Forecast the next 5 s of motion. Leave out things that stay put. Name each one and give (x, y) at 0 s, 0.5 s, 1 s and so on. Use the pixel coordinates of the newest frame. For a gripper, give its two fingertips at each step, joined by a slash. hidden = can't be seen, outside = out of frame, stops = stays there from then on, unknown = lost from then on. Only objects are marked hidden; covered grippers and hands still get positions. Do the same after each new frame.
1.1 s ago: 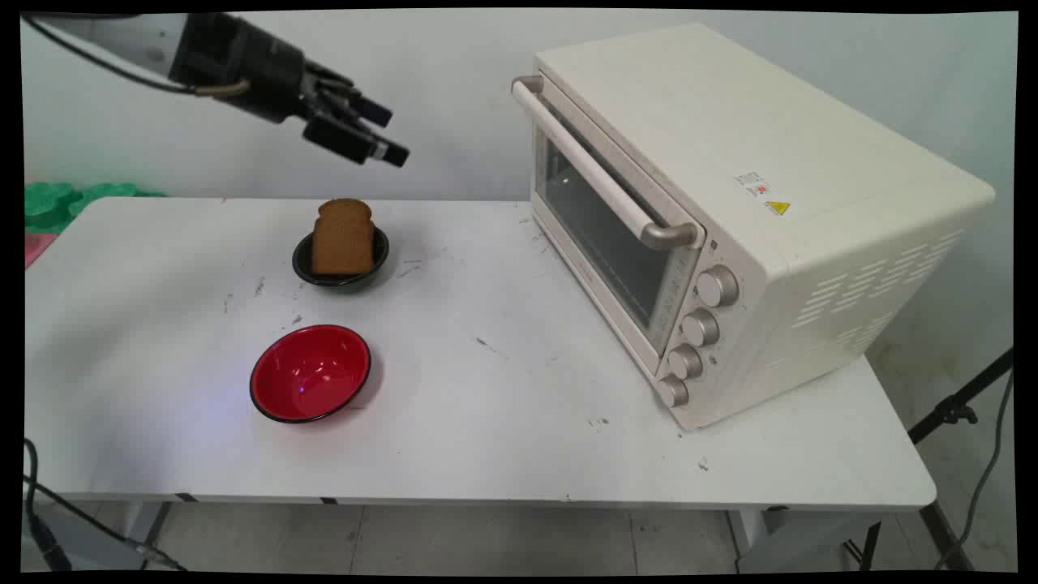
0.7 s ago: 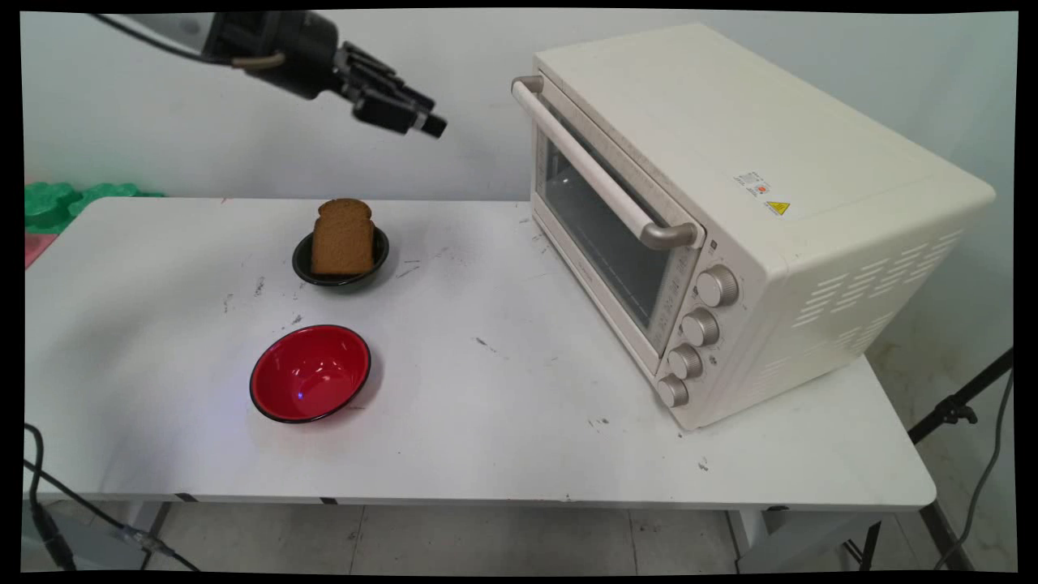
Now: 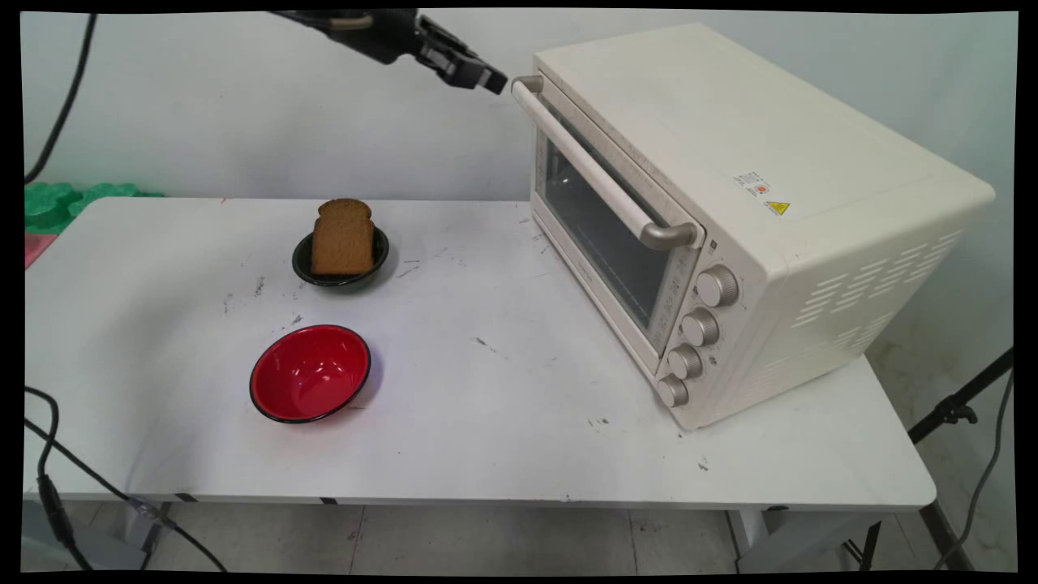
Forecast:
toaster oven glass door: (603, 219) (603, 219) (603, 219) (603, 219) (603, 219) (600, 221) (591, 226) (575, 234) (555, 244) (540, 255) (530, 265)
black robot gripper: (503, 84)/(495, 76) (534, 92)/(526, 84) (556, 104)/(548, 96) (577, 117)/(567, 109) (585, 131)/(577, 123) (581, 143)/(574, 135) (563, 159)/(557, 151) (539, 180)/(533, 171) (511, 201)/(506, 193) (487, 222)/(482, 213) (468, 242)/(463, 233)

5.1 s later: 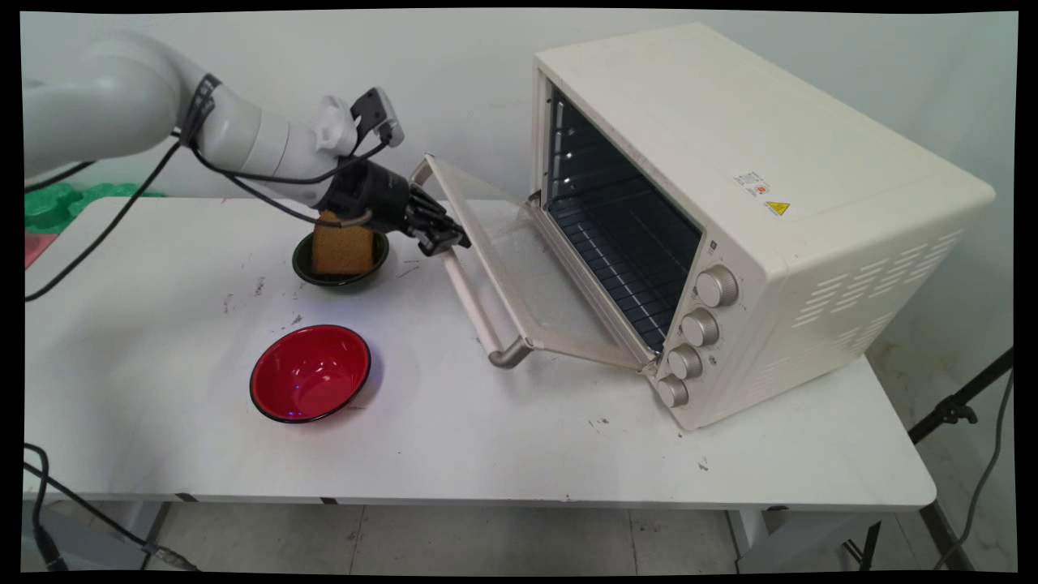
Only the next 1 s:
toaster oven glass door: (529, 266) (520, 278) (517, 286)
black robot gripper: (465, 245)/(461, 235) (449, 264)/(444, 254) (441, 276)/(436, 264)

